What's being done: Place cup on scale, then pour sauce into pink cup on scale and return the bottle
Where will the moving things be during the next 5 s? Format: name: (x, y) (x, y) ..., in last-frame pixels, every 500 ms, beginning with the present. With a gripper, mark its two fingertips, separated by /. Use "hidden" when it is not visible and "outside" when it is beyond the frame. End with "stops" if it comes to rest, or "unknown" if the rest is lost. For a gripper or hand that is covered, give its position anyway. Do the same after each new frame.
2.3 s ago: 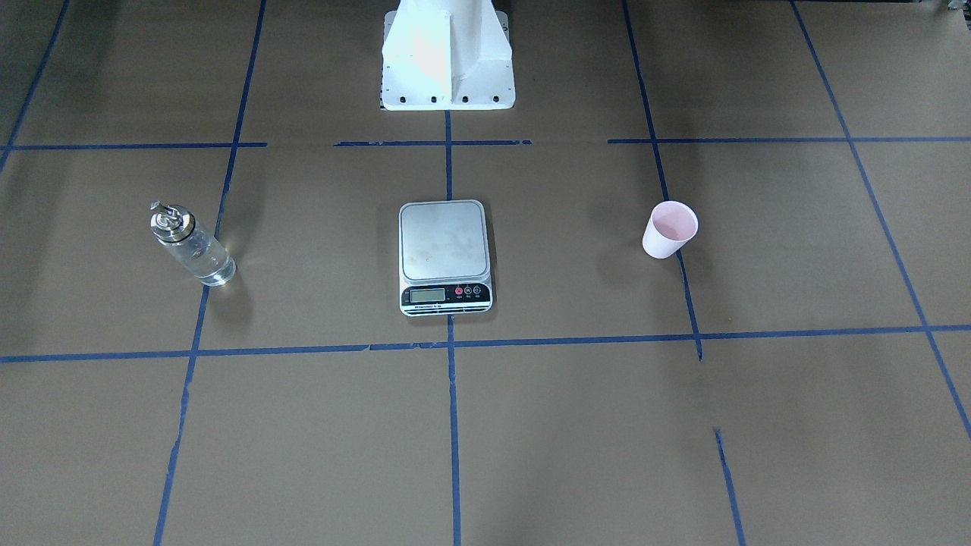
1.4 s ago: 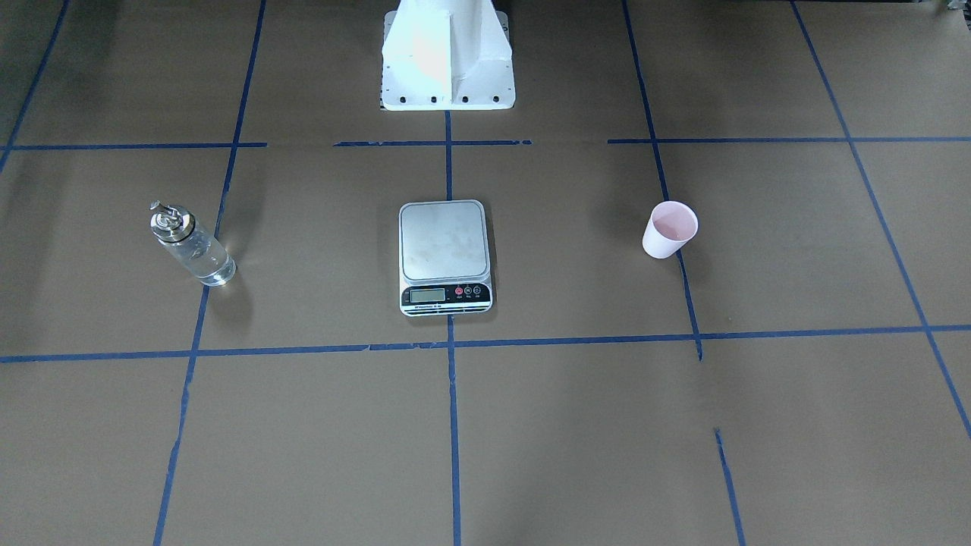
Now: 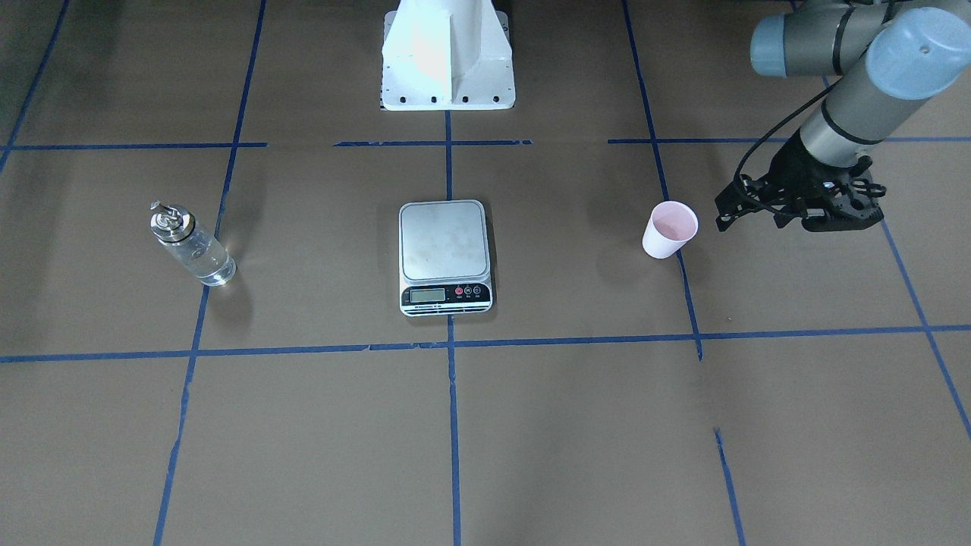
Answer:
pink cup: (669, 229) (669, 229) (669, 229) (669, 229) (663, 225) (642, 213) (621, 200) (587, 190) (487, 191) (475, 204) (462, 217)
robot's left gripper: (776, 224)/(722, 226) (747, 221)/(696, 228) (726, 215)/(679, 224) (716, 213)/(671, 221) (708, 217)/(674, 224) (690, 220)/(682, 221) (682, 194)/(681, 194) (611, 175)/(609, 176) (509, 178)/(507, 179) (461, 209)/(460, 210) (460, 213)/(459, 213)

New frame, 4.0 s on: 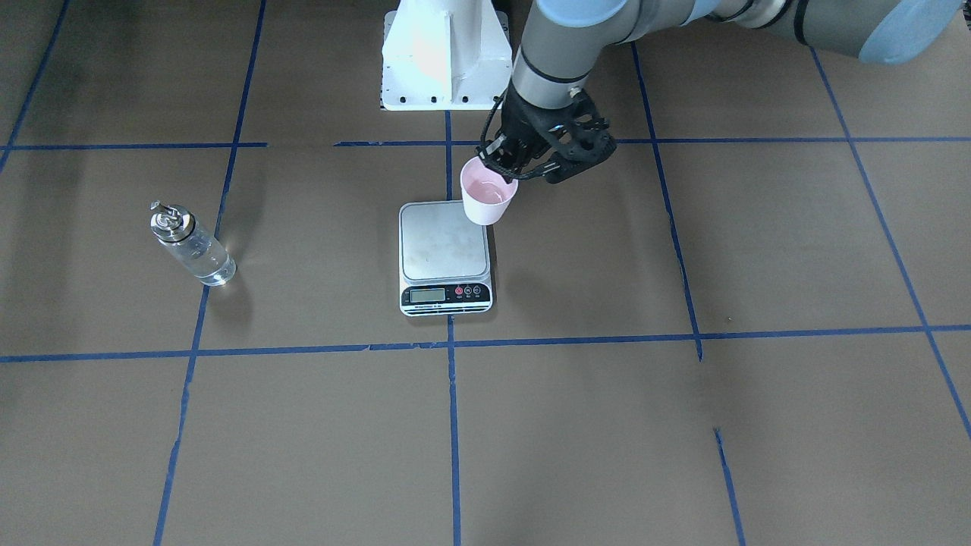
pink cup: (487, 191) (475, 204) (463, 216) (451, 229) stops
robot's left gripper: (511, 177)/(510, 178) (462, 209)/(460, 210) (460, 213)/(458, 213) (465, 213)/(463, 214) (484, 185)/(442, 206) (518, 154)/(466, 175) (565, 150)/(510, 167) (640, 154)/(584, 165) (732, 152)/(670, 160) (800, 156)/(733, 161) (921, 165)/(842, 160)
robot's right gripper: outside outside outside outside outside outside outside (106, 77)/(42, 83) (209, 121)/(145, 119) (208, 137)/(149, 138) (197, 163)/(136, 164)

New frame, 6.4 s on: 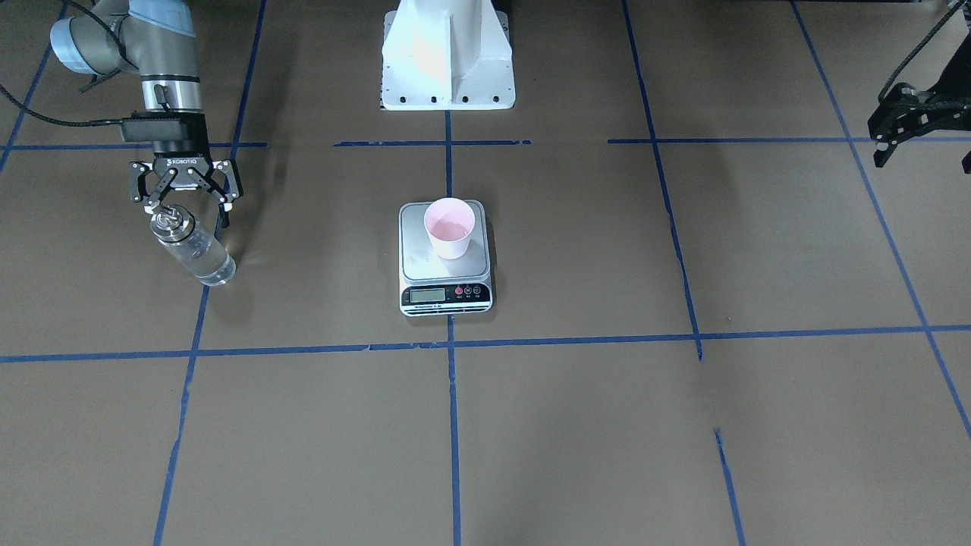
clear glass bottle with metal spout: (194, 246) (194, 246) (194, 246) (194, 246) (195, 249) (194, 240) (190, 218) (224, 201) (303, 190) (322, 194) (325, 203)
robot's left gripper: (963, 170)/(881, 163) (963, 169)/(881, 163) (964, 170)/(881, 163) (964, 170)/(881, 163) (968, 170)/(884, 163) outside/(892, 163) outside/(898, 161) outside/(924, 157) outside outside outside
robot's right gripper: (223, 227)/(165, 229) (233, 232)/(175, 235) (227, 242)/(168, 243) (231, 250)/(171, 252) (225, 259)/(165, 261) (209, 268)/(165, 272) (195, 243)/(142, 249) (277, 218)/(219, 222) (343, 207)/(297, 205) (346, 210)/(305, 203) (340, 227)/(305, 217)

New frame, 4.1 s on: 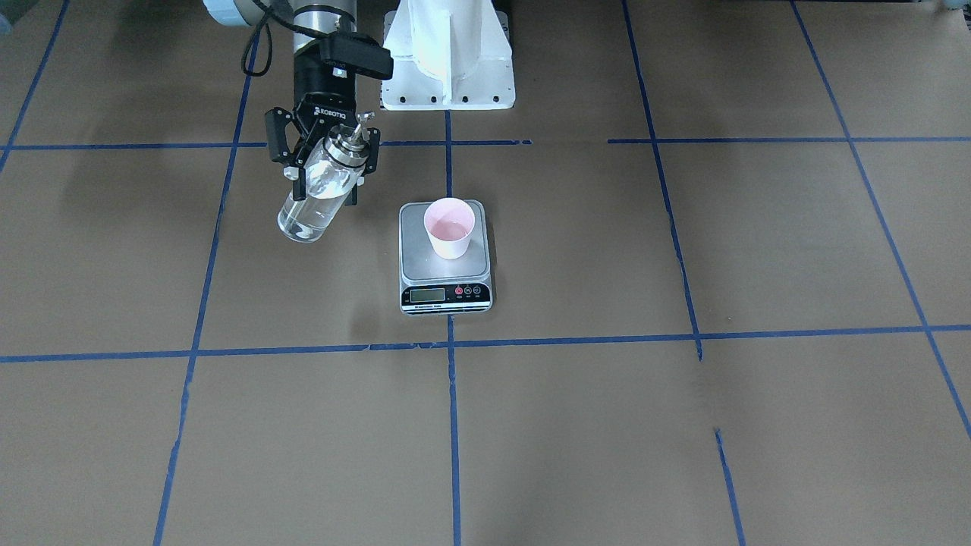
clear glass bottle with metal spout: (323, 187) (322, 196) (327, 205) (333, 215) (333, 222) (328, 227) (331, 229) (333, 227) (335, 224) stops
robot's right gripper: (347, 206)/(302, 202) (344, 214)/(304, 205) (339, 231)/(306, 219) (342, 236)/(317, 222) (345, 242)/(327, 225) (335, 249)/(323, 230) (336, 252)/(329, 234) (337, 251)/(336, 233) (332, 245)/(340, 224) (336, 240)/(344, 217) (344, 245)/(342, 223)

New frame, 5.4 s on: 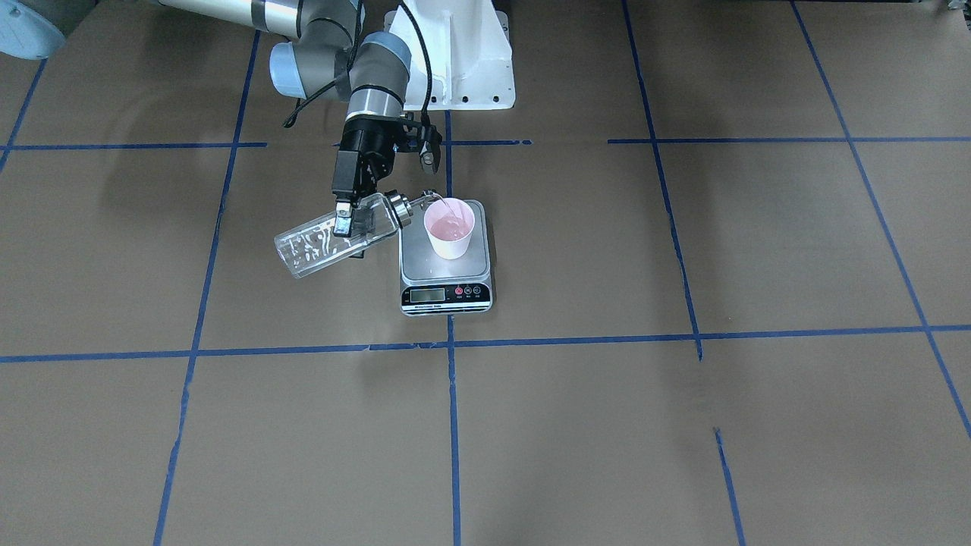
clear glass bottle with metal spout: (344, 234) (358, 235) (348, 221) (328, 212) (268, 237) (215, 262) (176, 279) (171, 278) (172, 272) (174, 265) (176, 262)
robot's right gripper: (353, 255)/(341, 237) (371, 255)/(347, 243) (381, 238)/(344, 231) (357, 226)/(311, 227) (294, 257)/(247, 259) (217, 291)/(174, 287) (196, 302)/(153, 295) (187, 299)/(147, 291) (191, 289)/(152, 281) stops

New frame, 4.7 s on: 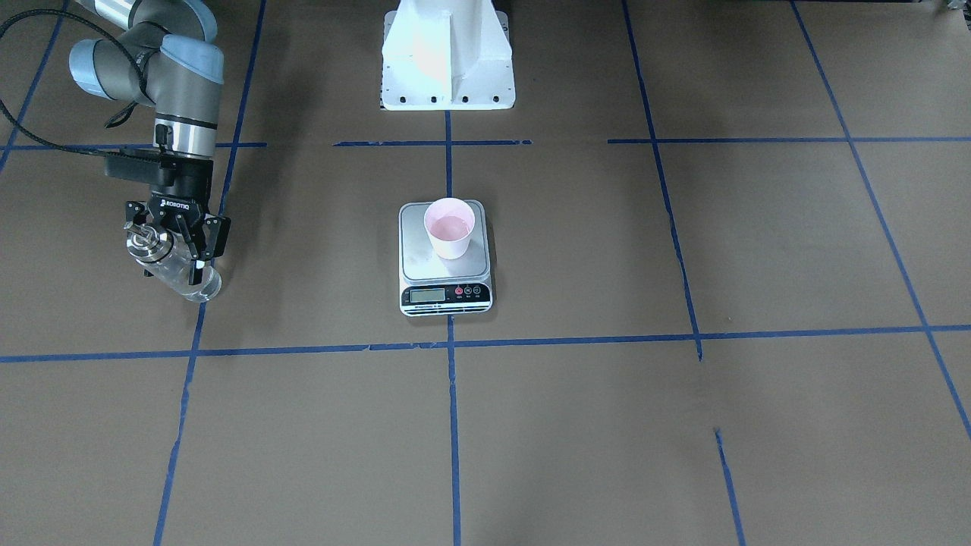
robot's right gripper: (193, 283)/(154, 275) (195, 282)/(156, 275) (196, 281)/(158, 274) (198, 281)/(159, 273) (200, 280)/(158, 272) (208, 276)/(153, 265) (218, 266)/(164, 255) (228, 230)/(174, 216) (247, 165)/(193, 150) (249, 100)/(191, 88) (212, 82)/(142, 76)

